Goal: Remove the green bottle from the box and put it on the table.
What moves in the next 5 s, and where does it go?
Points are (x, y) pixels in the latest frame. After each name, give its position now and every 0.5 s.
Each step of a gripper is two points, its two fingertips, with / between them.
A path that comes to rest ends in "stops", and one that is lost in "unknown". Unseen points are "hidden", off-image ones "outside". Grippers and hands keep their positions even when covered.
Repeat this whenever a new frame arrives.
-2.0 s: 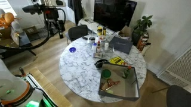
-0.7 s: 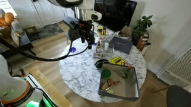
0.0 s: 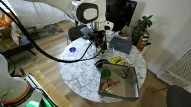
green bottle with red cap: (127, 73) (127, 73) (127, 73) (127, 73) (127, 73) (127, 73) (127, 73) (126, 72) (123, 67) (116, 54) (102, 40)
gripper: (103, 54)/(97, 48) (108, 53)/(103, 47) (115, 60)/(112, 52) (120, 67)/(117, 59) (125, 71)/(123, 63) (128, 72)/(127, 64) (129, 71)/(129, 67) (130, 70)/(130, 68) (128, 66)/(127, 63) (120, 50)/(118, 48) (102, 32)/(101, 30)

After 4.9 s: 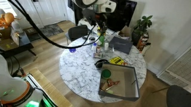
green bottle with red cap: (102, 40) (101, 40) (101, 38) (102, 40) (103, 44) (104, 46) (104, 47) (104, 47) stops
gripper: (104, 34)/(102, 31) (103, 34)/(102, 32) (102, 30)/(101, 29) (104, 34)/(102, 33) (105, 39)/(104, 37) (106, 42)/(105, 40) (106, 42)/(105, 40) (106, 42)/(104, 41) (105, 43)/(103, 42) stops

